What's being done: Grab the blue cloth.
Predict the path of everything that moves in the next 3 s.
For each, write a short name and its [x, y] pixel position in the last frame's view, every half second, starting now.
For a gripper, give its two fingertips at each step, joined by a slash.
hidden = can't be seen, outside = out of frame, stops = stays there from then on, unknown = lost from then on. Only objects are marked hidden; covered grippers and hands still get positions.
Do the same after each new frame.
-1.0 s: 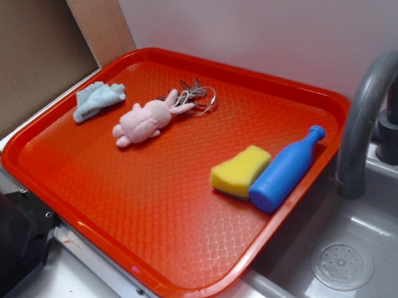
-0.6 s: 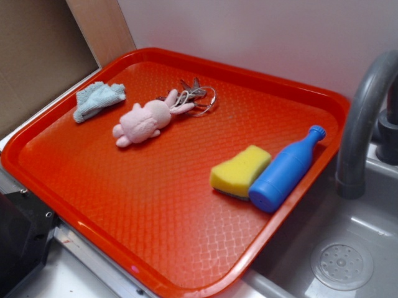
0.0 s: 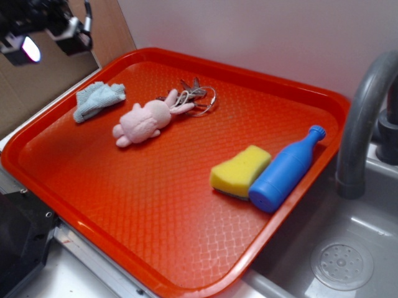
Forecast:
light blue cloth: [98, 101] [98, 101] [99, 102] [99, 105] [90, 99] [79, 91] [72, 86]
robot's right gripper: [39, 56]/[80, 47] [58, 97]/[97, 85] [74, 103]/[112, 94] [89, 110]/[118, 105] [102, 113]/[116, 110] [85, 109]/[97, 109] [48, 54]/[59, 54]

